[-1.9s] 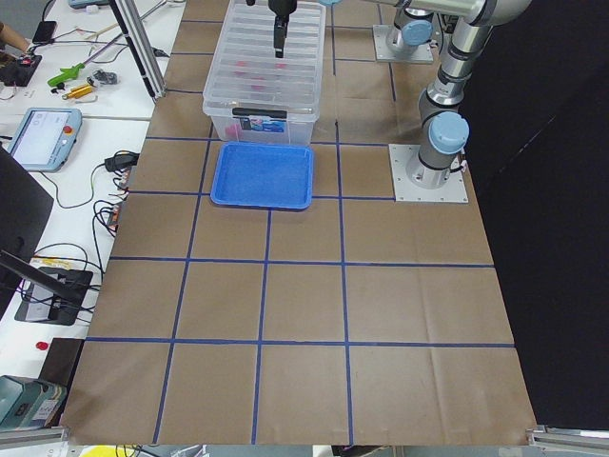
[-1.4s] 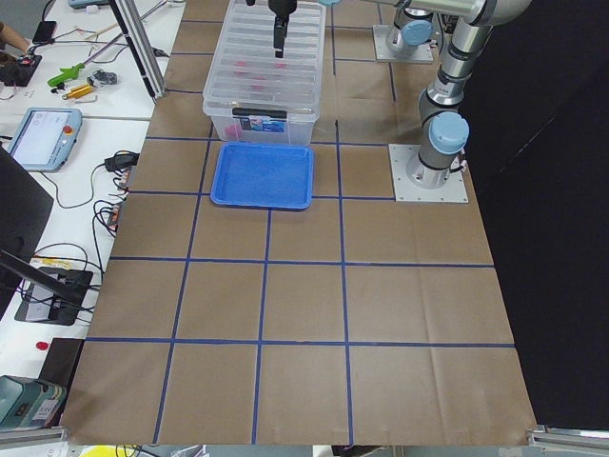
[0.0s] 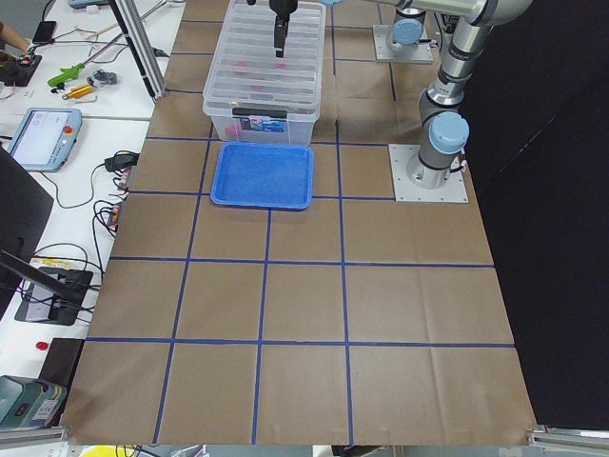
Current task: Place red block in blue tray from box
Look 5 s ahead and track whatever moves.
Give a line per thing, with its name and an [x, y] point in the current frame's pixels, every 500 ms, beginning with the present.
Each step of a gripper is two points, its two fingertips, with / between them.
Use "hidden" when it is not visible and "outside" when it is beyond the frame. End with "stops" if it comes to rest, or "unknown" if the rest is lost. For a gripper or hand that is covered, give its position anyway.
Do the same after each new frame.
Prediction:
clear ribbed plastic lid: [270, 51] [271, 42] [273, 32] [274, 23] stops
black two-finger gripper: [279, 57]/[281, 47] [278, 58]/[282, 46] [278, 58]/[283, 45] [277, 59]/[284, 45] [273, 70]/[294, 58] [268, 84]/[298, 77] [264, 98]/[292, 95] [261, 111]/[288, 111] [264, 116]/[289, 117] [265, 118]/[284, 119] [266, 120]/[278, 120]

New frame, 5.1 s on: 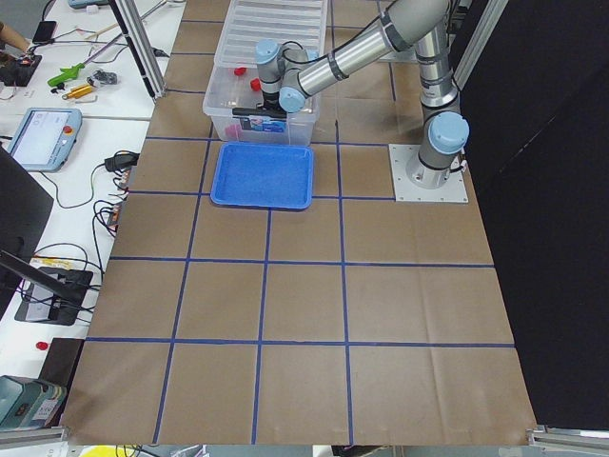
clear ribbed plastic lid: [275, 20] [275, 20] [275, 20] [275, 20] [275, 20] [275, 21] [274, 28] [272, 35] [272, 41] [271, 47] [270, 52]
red block: hidden hidden hidden [266, 106] [268, 138] [269, 164] [270, 169] [270, 173] stops
black two-finger gripper: [266, 120]/[277, 121] [264, 112]/[275, 113] [262, 105]/[273, 105] [260, 107]/[273, 107] [262, 138]/[274, 138] [263, 163]/[276, 163] [258, 163]/[278, 163] [253, 164]/[280, 164] [259, 140]/[285, 135] [268, 110]/[289, 99] [278, 81]/[294, 64]

